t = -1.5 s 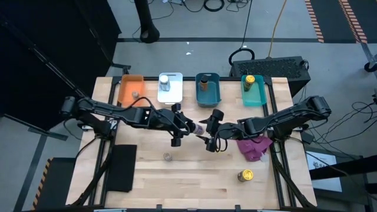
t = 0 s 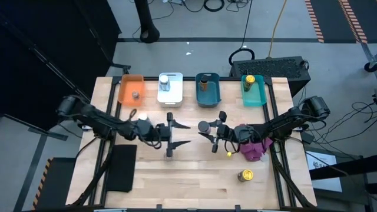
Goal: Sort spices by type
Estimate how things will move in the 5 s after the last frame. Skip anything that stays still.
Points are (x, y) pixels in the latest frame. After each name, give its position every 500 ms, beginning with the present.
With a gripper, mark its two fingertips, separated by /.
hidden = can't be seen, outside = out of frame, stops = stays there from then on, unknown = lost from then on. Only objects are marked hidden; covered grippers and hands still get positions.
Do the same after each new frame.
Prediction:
black-capped spice jar: (204, 127) (203, 128) (201, 128) (199, 129) (190, 130) (191, 129) (192, 131) (196, 125) (205, 105) (205, 90) hidden
robot's left gripper: (191, 128)/(191, 141) (199, 122)/(200, 134) (208, 126)/(208, 137) (202, 123)/(203, 130) (192, 124)/(194, 131) (193, 125)/(194, 132) (195, 127)/(196, 135) (195, 127)/(196, 139) (177, 111)/(181, 127) (164, 103)/(170, 117) (164, 103)/(169, 117)
robot's right gripper: (199, 131)/(200, 125) (197, 132)/(199, 125) (197, 133)/(199, 126) (199, 136)/(202, 124) (200, 135)/(203, 123) (190, 136)/(194, 123) (189, 135)/(192, 123) (189, 133)/(191, 126) (204, 97)/(208, 93) (206, 83)/(211, 81) (203, 88)/(208, 85)

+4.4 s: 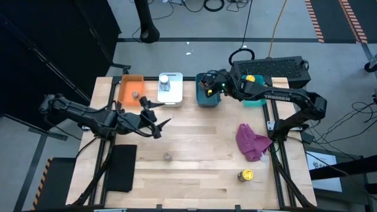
robot's left gripper: (165, 104)/(171, 118) (164, 103)/(169, 117) (163, 103)/(169, 117) (163, 103)/(169, 116) (163, 103)/(169, 116) (164, 108)/(169, 122) (165, 119)/(169, 132) (164, 123)/(171, 135) (137, 111)/(147, 120) (137, 108)/(146, 118) (140, 112)/(148, 121)
robot's right gripper: (208, 82)/(213, 80) (203, 86)/(209, 84) (201, 89)/(207, 87) (201, 90)/(207, 87) (200, 88)/(208, 85) (202, 96)/(209, 89) (202, 121)/(207, 111) (211, 116)/(217, 105) (213, 117)/(218, 106) (214, 118)/(219, 108) (216, 119)/(221, 110)

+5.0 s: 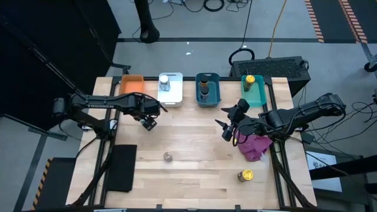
white-capped spice jar: (144, 118) (144, 118) hidden hidden hidden (161, 93) stops
robot's left gripper: (140, 112)/(148, 121) (140, 114)/(149, 122) (142, 117)/(148, 122) (155, 99)/(161, 104) (158, 86)/(165, 89) (158, 88)/(165, 89) (158, 89)/(165, 90) (157, 88)/(166, 90) (153, 89)/(161, 94) (172, 122)/(172, 133) (177, 112)/(177, 118)

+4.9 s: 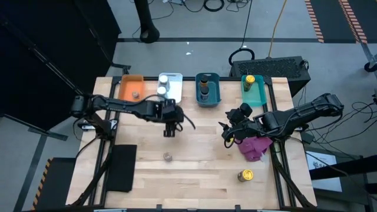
robot's left gripper: (178, 114)/(177, 123) (178, 109)/(178, 109) (177, 102)/(177, 102) (180, 108)/(180, 108) (176, 128)/(176, 128) (173, 125)/(173, 126) stops
robot's right gripper: (219, 122)/(225, 113) (219, 122)/(225, 113) (219, 122)/(225, 113) (219, 122)/(225, 113) (213, 133)/(217, 124) (223, 158)/(227, 152) (246, 172)/(252, 167) (256, 169)/(263, 165) (246, 178)/(258, 173) (243, 179)/(256, 174) (240, 178)/(254, 174)

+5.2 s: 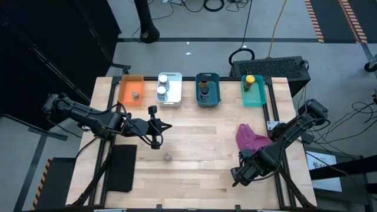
yellow-capped spice jar: hidden hidden hidden hidden (237, 106) (241, 102) (248, 96) (254, 89) (255, 88) (254, 91) (252, 94)
robot's right gripper: (242, 177)/(254, 173) (245, 175)/(252, 173) (242, 175)/(249, 173) (223, 157)/(230, 154) (231, 116)/(238, 113) (237, 95)/(244, 92) (247, 83)/(254, 82) (252, 84)/(260, 82) (254, 86)/(261, 83) (253, 91)/(259, 88) (251, 93)/(257, 91)

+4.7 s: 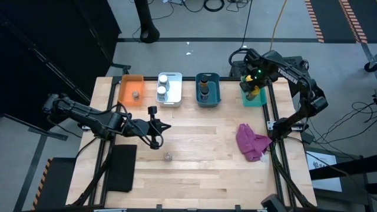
robot's left gripper: (171, 126)/(171, 126) (172, 126)/(172, 126) (172, 126)/(172, 126) (172, 126)/(172, 126) (172, 126)/(172, 126) (172, 126)/(172, 126) (172, 126)/(172, 126) (171, 129)/(171, 129) (166, 150)/(166, 150) (166, 160)/(166, 162) (168, 154)/(168, 165)
robot's right gripper: (251, 92)/(257, 89) (250, 94)/(256, 92) (249, 94)/(255, 92) (247, 93)/(254, 91) (245, 93)/(254, 90) (244, 87)/(253, 85) (239, 81)/(248, 77) (220, 99)/(226, 92) (215, 116)/(217, 107) stops

